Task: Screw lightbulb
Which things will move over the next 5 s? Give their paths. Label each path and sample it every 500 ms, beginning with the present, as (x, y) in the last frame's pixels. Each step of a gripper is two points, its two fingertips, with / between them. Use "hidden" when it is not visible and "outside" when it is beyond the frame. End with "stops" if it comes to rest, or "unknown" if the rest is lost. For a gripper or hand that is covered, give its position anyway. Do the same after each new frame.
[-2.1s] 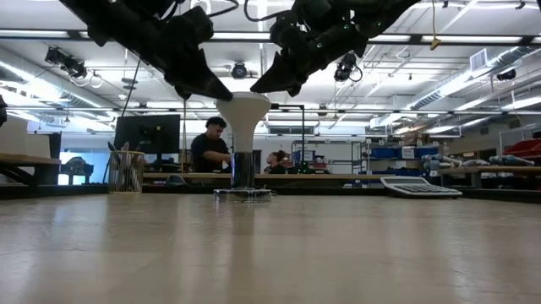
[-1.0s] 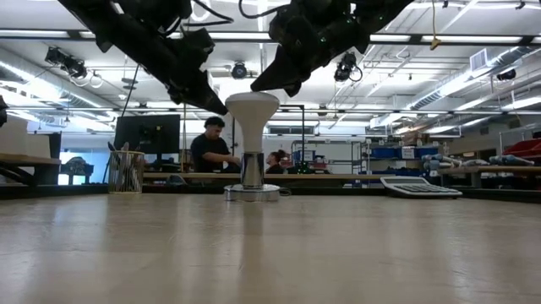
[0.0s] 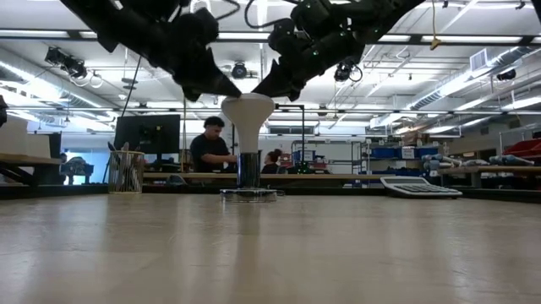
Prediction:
robot's left gripper: (239, 94)/(239, 94) (237, 109)/(237, 109) (229, 122)/(229, 122) (222, 129)/(222, 129) (218, 91)/(218, 91) (230, 101)/(230, 101) (230, 106)/(230, 106) (225, 115)/(225, 115) (221, 114)/(221, 114) (229, 70)/(229, 70) (231, 101)/(231, 101)
robot's right gripper: (250, 97)/(251, 97) (254, 102)/(254, 102) (256, 103)/(256, 103) (259, 92)/(259, 92) (253, 82)/(253, 83) (254, 89)/(254, 89) (254, 99)/(255, 99) (253, 96)/(253, 96) (251, 87)/(251, 87) (254, 88)/(254, 89) (258, 93)/(258, 93)

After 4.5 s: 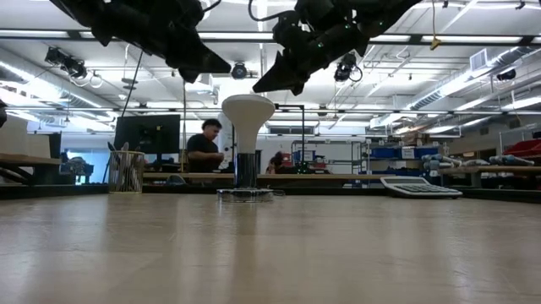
robot's left gripper: (229, 70)/(229, 70) (231, 101)/(231, 101) (228, 108)/(228, 108) (227, 112)/(227, 112) (218, 101)/(218, 101) (230, 101)/(230, 101) (230, 107)/(230, 107) (226, 114)/(226, 114) (223, 115)/(223, 115) (222, 82)/(222, 82) (232, 93)/(232, 93)
robot's right gripper: (254, 88)/(254, 89) (258, 93)/(258, 93) (260, 98)/(260, 98) (254, 90)/(254, 90) (255, 89)/(255, 89) (259, 95)/(259, 95) (262, 100)/(262, 100) (259, 94)/(259, 95) (254, 87)/(254, 87) (253, 96)/(253, 96) (255, 98)/(255, 98)

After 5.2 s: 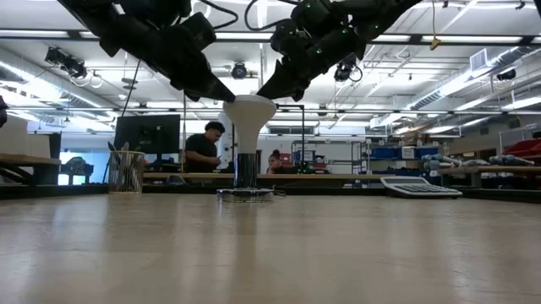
robot's left gripper: (233, 99)/(233, 99) (232, 104)/(232, 104) (227, 113)/(227, 113) (226, 114)/(226, 114) (227, 112)/(227, 112) (232, 104)/(232, 104) (225, 112)/(225, 112) (224, 114)/(224, 114) (222, 117)/(222, 117) (227, 119)/(227, 119) (227, 118)/(227, 118)
robot's right gripper: (256, 99)/(256, 99) (257, 100)/(257, 100) (255, 97)/(255, 97) (255, 96)/(255, 96) (256, 94)/(256, 95) (261, 94)/(262, 95) (270, 80)/(271, 84) (279, 104)/(279, 104) (283, 114)/(284, 115) (275, 118)/(275, 118) (273, 115)/(274, 115)

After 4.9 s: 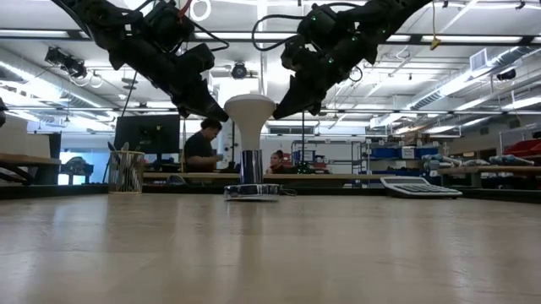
robot's left gripper: (227, 119)/(227, 119) (226, 120)/(226, 120) (225, 129)/(225, 129) (217, 138)/(217, 138) (231, 107)/(231, 107) (246, 112)/(246, 112) (246, 112)/(246, 112) (242, 115)/(242, 115) (241, 117)/(241, 117) (247, 105)/(247, 105) (249, 104)/(249, 104)
robot's right gripper: (274, 115)/(274, 115) (276, 116)/(276, 117) (280, 120)/(280, 121) (290, 104)/(290, 104) (262, 68)/(263, 69) (256, 86)/(256, 86) (261, 98)/(261, 99) (265, 102)/(265, 102) (261, 86)/(262, 87) (263, 89)/(263, 89) (263, 90)/(263, 90)

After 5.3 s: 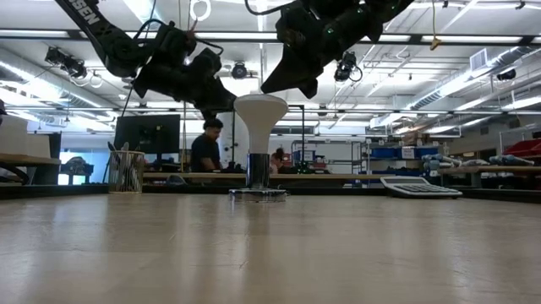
white light bulb: (260, 121) (261, 122) (262, 121) (262, 121) (262, 119) (261, 118) (261, 111) (261, 103) (262, 102) (265, 104) (267, 106)
chrome lamp socket base: (258, 180) (258, 180) (260, 180) (260, 180) (262, 179) (263, 177) (254, 168) (252, 160) (253, 159) (259, 161) (264, 164)
robot's left gripper: (249, 107)/(249, 107) (253, 108)/(253, 108) (253, 109)/(253, 109) (253, 110)/(253, 110) (247, 121)/(247, 121) (249, 119)/(249, 119) (252, 106)/(252, 106) (252, 105)/(252, 105) (256, 92)/(256, 92) (252, 99)/(252, 99) (252, 106)/(252, 106)
robot's right gripper: (264, 91)/(264, 91) (266, 92)/(266, 93) (274, 76)/(274, 76) (278, 77)/(278, 78) (292, 100)/(292, 101) (280, 105)/(280, 105) (280, 98)/(280, 99) (282, 96)/(282, 96) (285, 87)/(285, 87) (288, 85)/(288, 85) (291, 101)/(291, 102)

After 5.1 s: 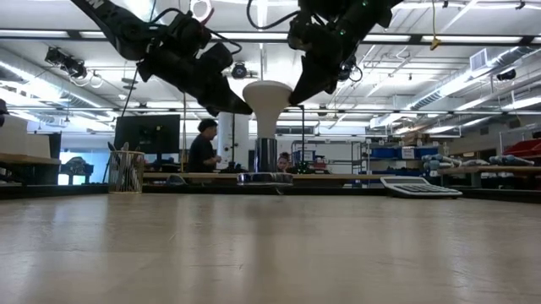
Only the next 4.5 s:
white light bulb: (267, 106) (268, 111) (269, 117) (270, 122) stops
chrome lamp socket base: (265, 165) (266, 170) (267, 175) (267, 180) stops
robot's left gripper: (252, 110)/(252, 110) (255, 122)/(255, 122) (253, 127)/(253, 127) (250, 130)/(250, 130) (242, 123)/(242, 123) (234, 113)/(234, 113) (233, 111)/(233, 111) (238, 103)/(238, 103) stops
robot's right gripper: (291, 103)/(291, 103) (293, 105)/(293, 105) (297, 108)/(297, 108) (307, 101)/(307, 101) (309, 95)/(309, 95) (309, 91)/(309, 91) (314, 106)/(314, 106) (316, 109)/(316, 110) (328, 113)/(328, 113) (331, 105)/(331, 105)

